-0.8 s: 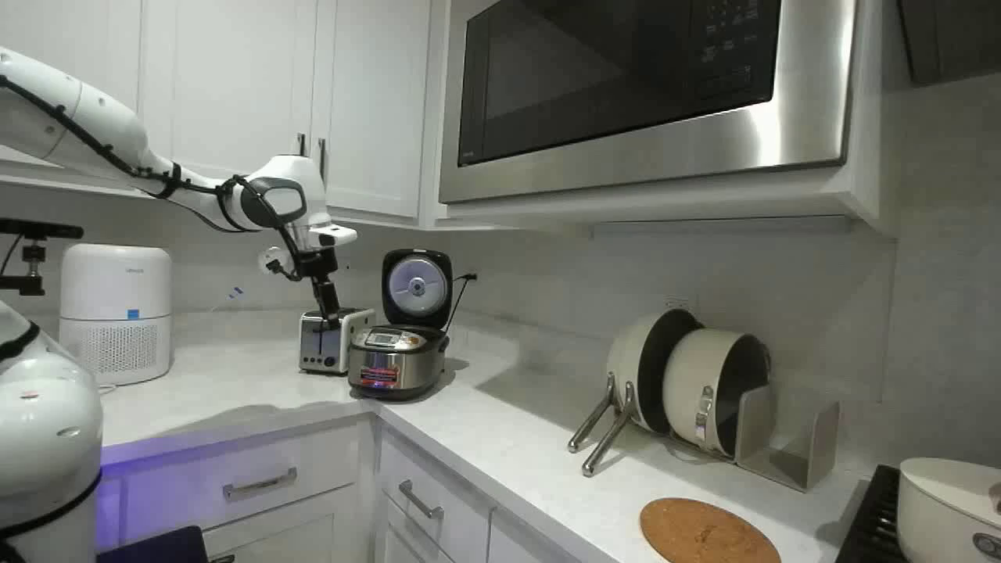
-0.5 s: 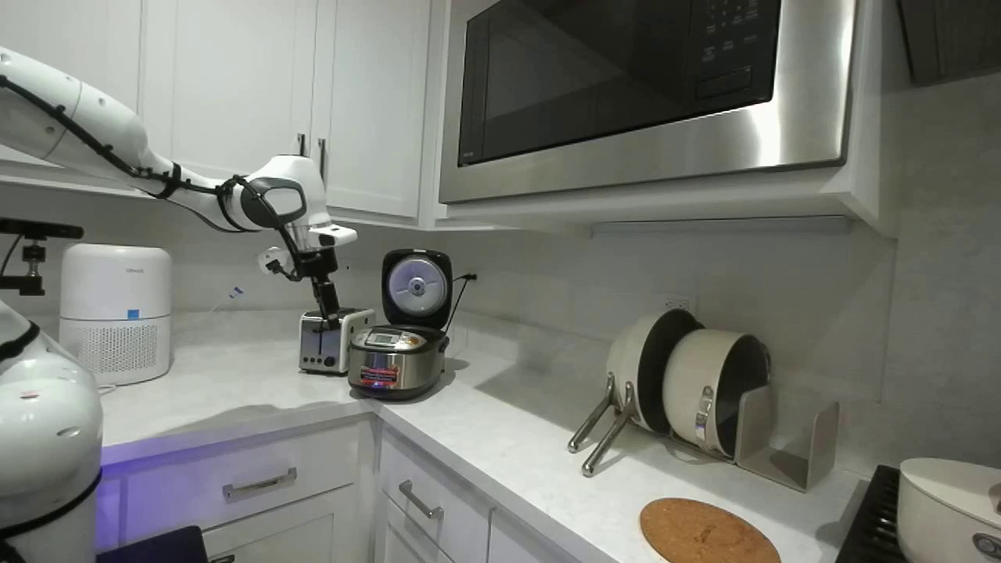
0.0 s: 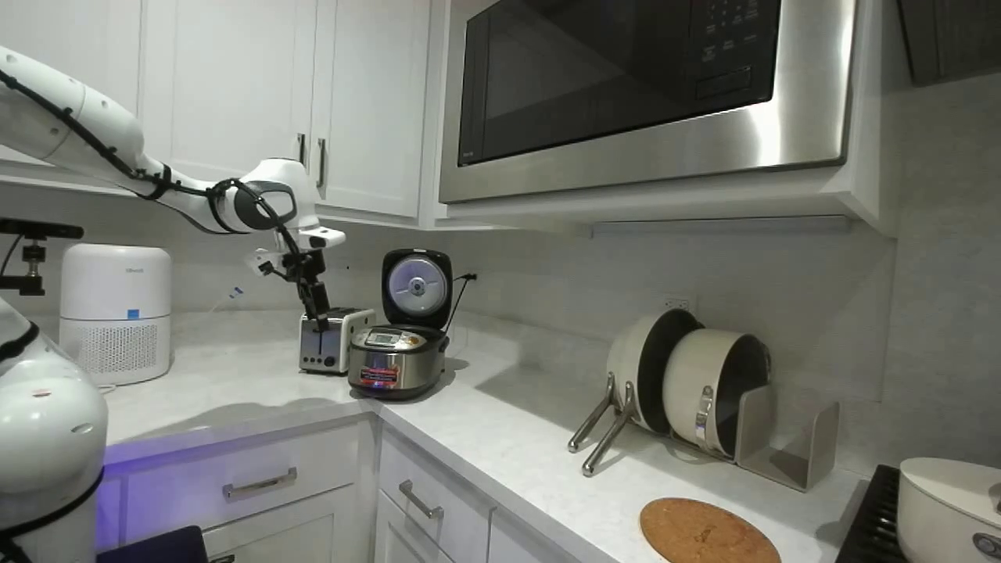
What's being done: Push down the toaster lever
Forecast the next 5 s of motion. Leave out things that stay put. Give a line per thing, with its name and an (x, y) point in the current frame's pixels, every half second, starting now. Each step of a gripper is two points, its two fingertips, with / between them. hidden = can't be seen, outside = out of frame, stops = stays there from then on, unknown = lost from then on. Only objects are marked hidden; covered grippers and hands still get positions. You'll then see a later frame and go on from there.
gripper: (326, 328)/(314, 319) (312, 320)/(291, 312) (304, 317)/(276, 313) (305, 310)/(274, 309) (303, 312)/(280, 314) (304, 309)/(300, 309) (307, 311)/(307, 311) (312, 318)/(312, 318) (315, 322)/(315, 322) (320, 327)/(320, 327) (322, 329)/(322, 329)

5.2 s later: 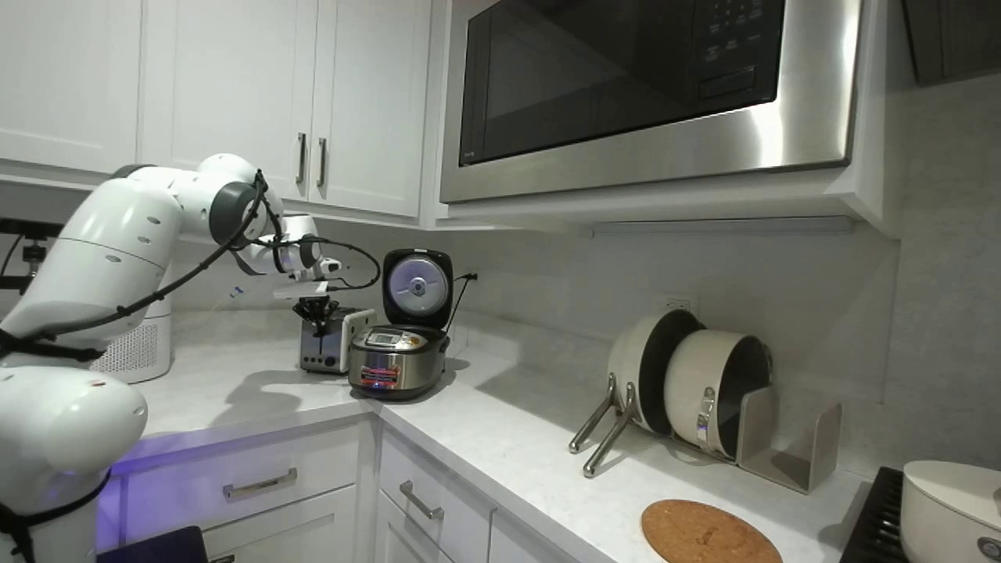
black toaster lever: (321, 333) (319, 340) (319, 346) stops
gripper: (322, 331)/(322, 331) (321, 339)/(321, 339) (321, 343)/(321, 343) (320, 347)/(320, 347) (320, 347)/(320, 347) (320, 348)/(319, 348) (319, 350)/(319, 350) (318, 348)/(318, 348) (311, 333)/(311, 333) (320, 316)/(320, 316) (324, 301)/(309, 303)

